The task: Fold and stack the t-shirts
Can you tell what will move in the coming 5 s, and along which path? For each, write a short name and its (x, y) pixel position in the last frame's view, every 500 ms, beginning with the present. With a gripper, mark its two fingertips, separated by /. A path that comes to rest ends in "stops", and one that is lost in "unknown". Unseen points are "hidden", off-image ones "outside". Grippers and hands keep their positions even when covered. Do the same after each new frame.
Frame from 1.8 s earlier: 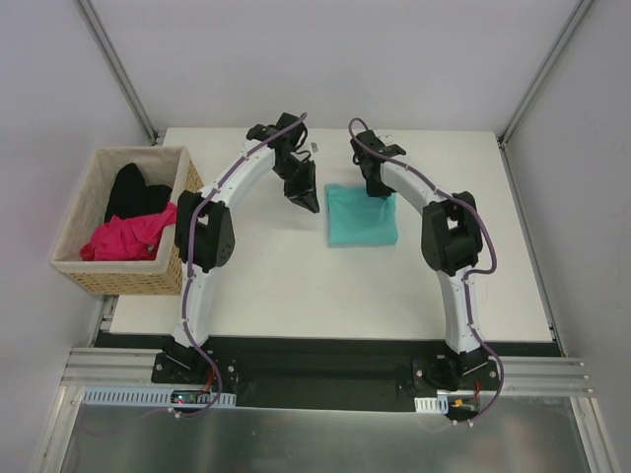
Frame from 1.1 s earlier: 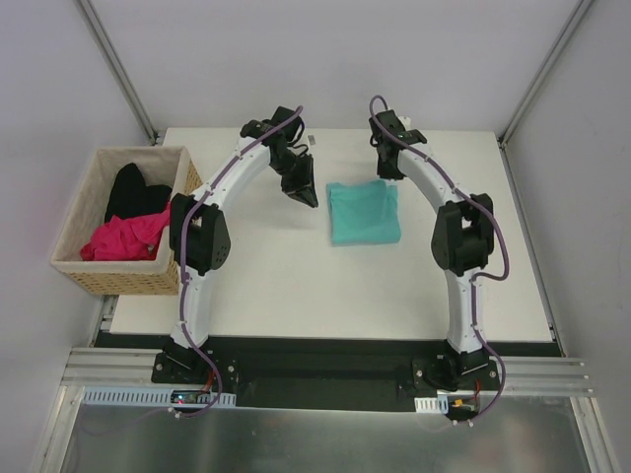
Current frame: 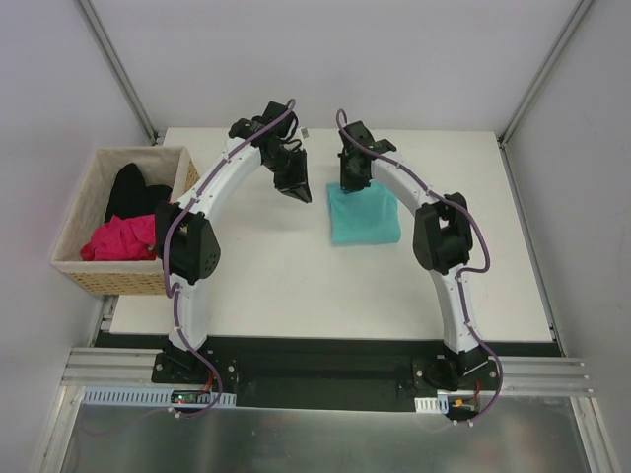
robot's right gripper: (347, 191)/(347, 191) (339, 181)/(339, 181) (336, 186)/(336, 186) (330, 197)/(340, 197) (343, 176)/(354, 175) (352, 170)/(363, 169) (373, 182)/(373, 182) (376, 198)/(376, 198) (379, 197)/(383, 197) (382, 181)/(386, 182) (377, 199)/(377, 199)

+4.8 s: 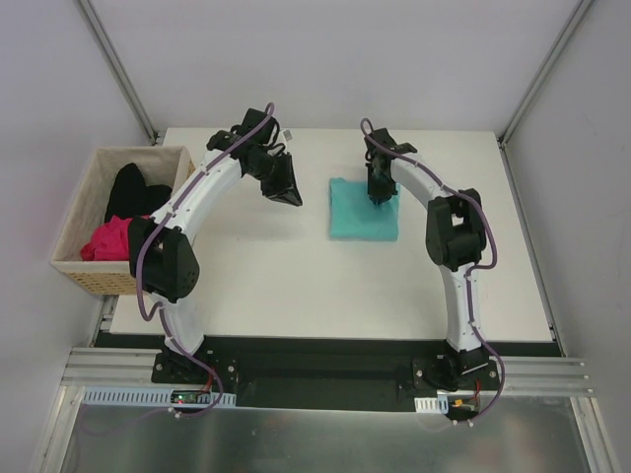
folded teal t-shirt: (365, 210) (366, 217) (354, 235) (344, 250) (344, 250) (344, 250) (344, 250) (344, 250) (344, 250) (342, 253) (339, 254)
robot's left gripper: (300, 202)/(302, 202) (298, 201)/(300, 201) (297, 201)/(299, 201) (294, 202)/(296, 201) (294, 208)/(297, 208) (305, 208)/(307, 208) (313, 209)/(315, 208) (306, 234)/(307, 233) (303, 244)/(305, 244) (299, 261)/(301, 261) (300, 275)/(302, 275)
robot's right gripper: (377, 201)/(379, 201) (379, 213)/(379, 213) (372, 235)/(372, 235) (355, 251)/(357, 251) (363, 235)/(374, 233) (375, 232)/(378, 232) (372, 227)/(374, 227) (379, 234)/(381, 234) (389, 254)/(389, 254) (385, 258)/(385, 258) (378, 245)/(378, 245)

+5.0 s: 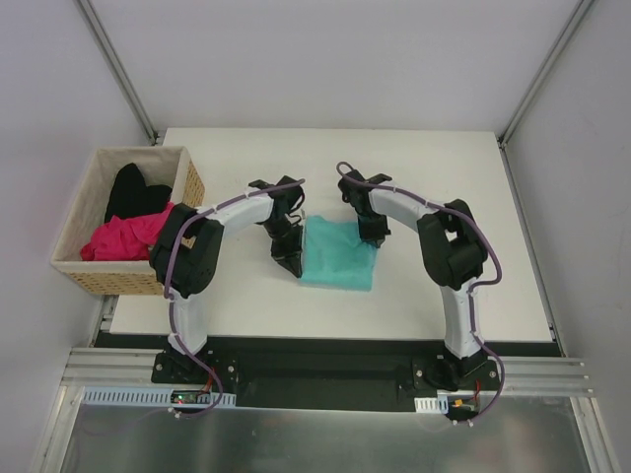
robot's left gripper: (300, 275)/(302, 275) (299, 266)/(302, 266) (316, 228)/(317, 228) (304, 223)/(304, 223) (304, 226)/(305, 226) (304, 225)/(305, 225) (306, 214)/(306, 214) (311, 223)/(312, 223) (312, 231)/(312, 231) stops
robot's right gripper: (379, 245)/(379, 245) (384, 238)/(390, 237) (388, 223)/(388, 223) (379, 211)/(379, 211) (372, 210)/(372, 210) (362, 213)/(362, 213) stops

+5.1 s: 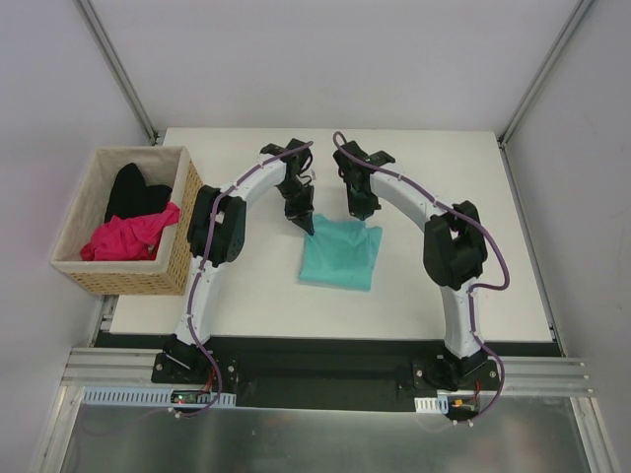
robot's left gripper: (313, 233)/(314, 233) (313, 233)/(314, 233) (313, 235)/(313, 234) (312, 237)/(313, 237) (312, 230)/(313, 230) (304, 214)/(309, 213) (277, 199)/(298, 196) (279, 204)/(280, 204) (278, 206)/(279, 206) (277, 208)/(277, 208) (271, 215)/(272, 215)
robot's right gripper: (363, 218)/(363, 218) (358, 222)/(358, 222) (365, 232)/(365, 232) (367, 235)/(368, 235) (370, 222)/(376, 222) (380, 216)/(387, 215) (366, 225)/(379, 223) (344, 216)/(344, 216) (322, 237)/(322, 237) (305, 236)/(305, 236) (297, 248)/(297, 248)

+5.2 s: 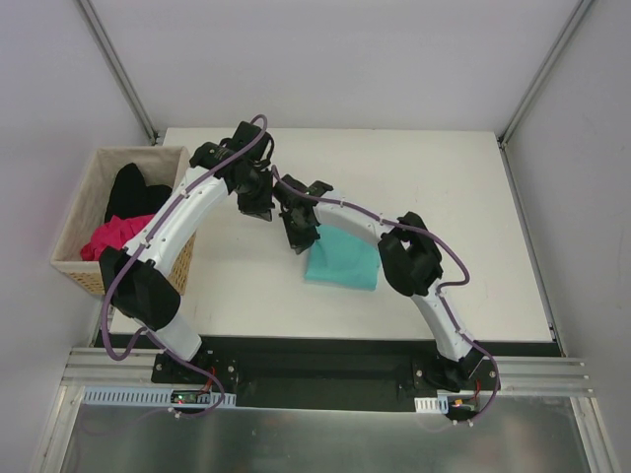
folded teal t-shirt: (345, 252) (346, 252) (353, 253) (363, 254) (376, 256) (382, 258) (385, 261) (393, 262) (407, 261) (423, 258) (443, 254)
robot's left gripper: (271, 218)/(271, 218) (271, 217)/(272, 217) (273, 214)/(273, 214) (275, 211)/(275, 211) (277, 208)/(278, 208) (280, 207)/(281, 207) (280, 208)/(281, 208) (282, 212)/(283, 212) (285, 213)/(285, 213) stops
robot's right gripper: (298, 252)/(298, 252) (307, 251)/(307, 251) (313, 249)/(313, 249) (326, 248)/(326, 248) (340, 247)/(340, 247) (351, 244)/(353, 244) (344, 251)/(346, 251) (351, 263)/(352, 264) (366, 269)/(368, 269) (385, 263)/(387, 263) (406, 260)/(407, 261)

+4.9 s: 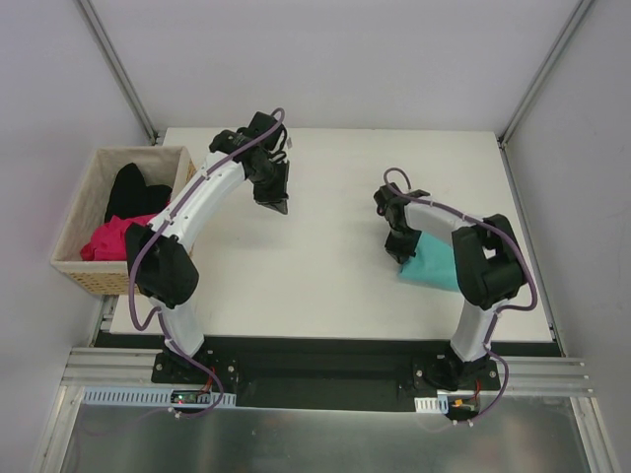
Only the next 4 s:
folded teal t-shirt: (439, 255) (466, 250) (483, 247) (498, 244) (506, 244) stops
robot's left gripper: (287, 211)/(287, 211) (291, 207)/(292, 207) (294, 203)/(294, 203) (296, 199)/(297, 199) (300, 197)/(300, 197) (300, 198)/(300, 198) (296, 201)/(298, 201) (287, 199)/(294, 199) (267, 185)/(298, 184)
robot's right gripper: (401, 261)/(402, 261) (428, 261)/(429, 261) (445, 259)/(447, 260) (463, 256)/(464, 257) (469, 255)/(469, 256) (454, 246)/(466, 252) (416, 221)/(428, 224) (387, 193)/(402, 193) (377, 192)/(401, 191)

